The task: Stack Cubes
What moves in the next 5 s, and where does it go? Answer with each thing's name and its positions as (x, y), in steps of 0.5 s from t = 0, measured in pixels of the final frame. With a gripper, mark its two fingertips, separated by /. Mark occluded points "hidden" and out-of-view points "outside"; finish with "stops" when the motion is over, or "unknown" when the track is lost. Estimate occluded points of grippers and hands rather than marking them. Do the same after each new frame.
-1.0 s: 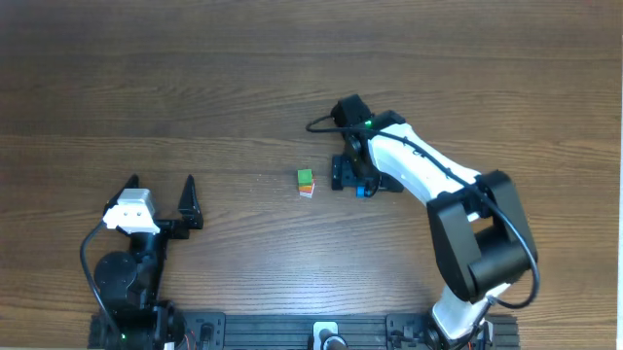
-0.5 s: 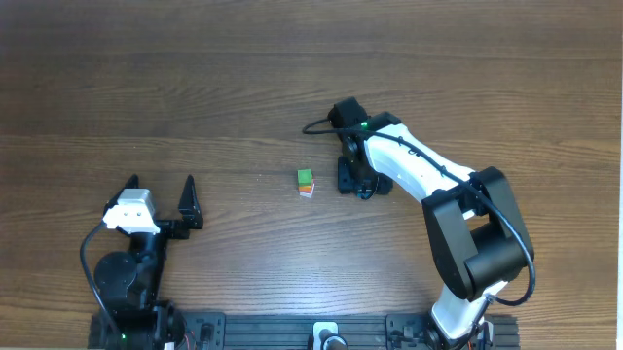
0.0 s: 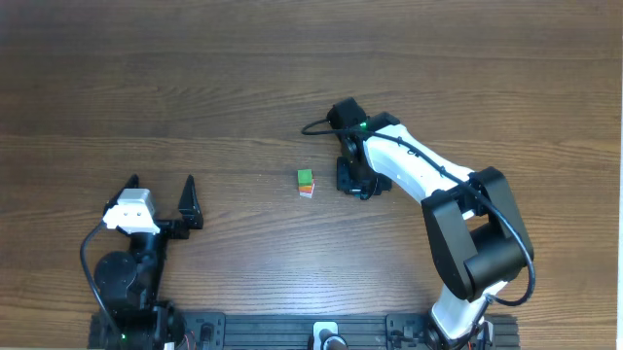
blue cube: (363, 191) (362, 191) hidden hidden hidden hidden hidden hidden hidden hidden (304, 173)
robot's right gripper: (356, 189)/(365, 189) (357, 190)/(363, 190) (324, 166)/(332, 165) (309, 174)/(317, 173) (306, 173)/(314, 173) (303, 174)/(311, 173) (302, 174)/(310, 173) (301, 174)/(309, 173) (298, 175)/(309, 173) (294, 175)/(313, 173) (286, 163)/(334, 157)

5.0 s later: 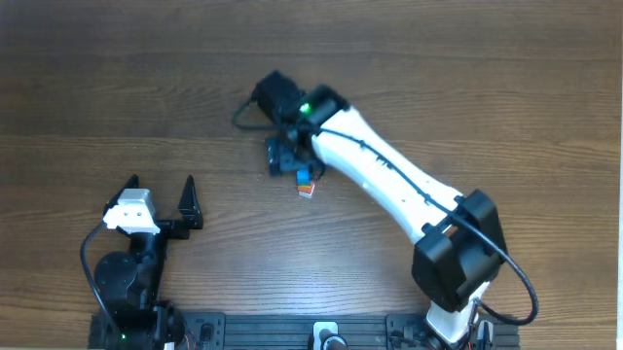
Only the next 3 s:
robot's right gripper: (286, 163)/(334, 157) (387, 86)/(440, 90) (429, 150)/(484, 156) (427, 178)/(482, 178) (433, 175)/(487, 177) (427, 179)/(478, 181) (427, 179)/(478, 181)

